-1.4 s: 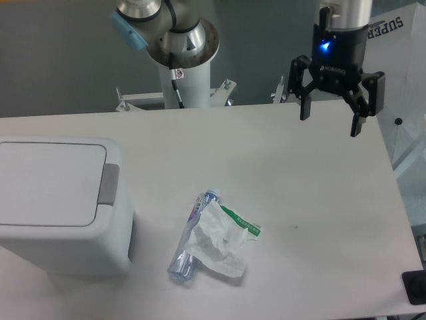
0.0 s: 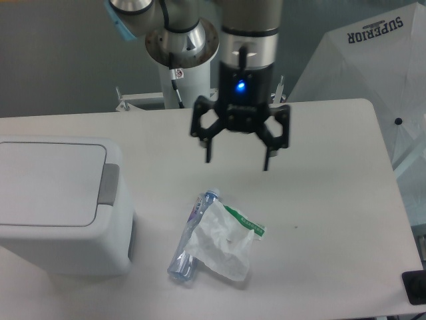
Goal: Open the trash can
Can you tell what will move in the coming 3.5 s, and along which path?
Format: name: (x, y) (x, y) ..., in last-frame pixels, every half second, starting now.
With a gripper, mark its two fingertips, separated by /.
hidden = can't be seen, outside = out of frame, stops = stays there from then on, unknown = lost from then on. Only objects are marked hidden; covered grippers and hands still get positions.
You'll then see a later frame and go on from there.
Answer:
gripper: (261, 167)/(208, 160) (204, 185)/(151, 181) (177, 192)/(125, 187) (171, 193)/(119, 187) (167, 194)/(116, 188) (167, 196)/(116, 189) stops

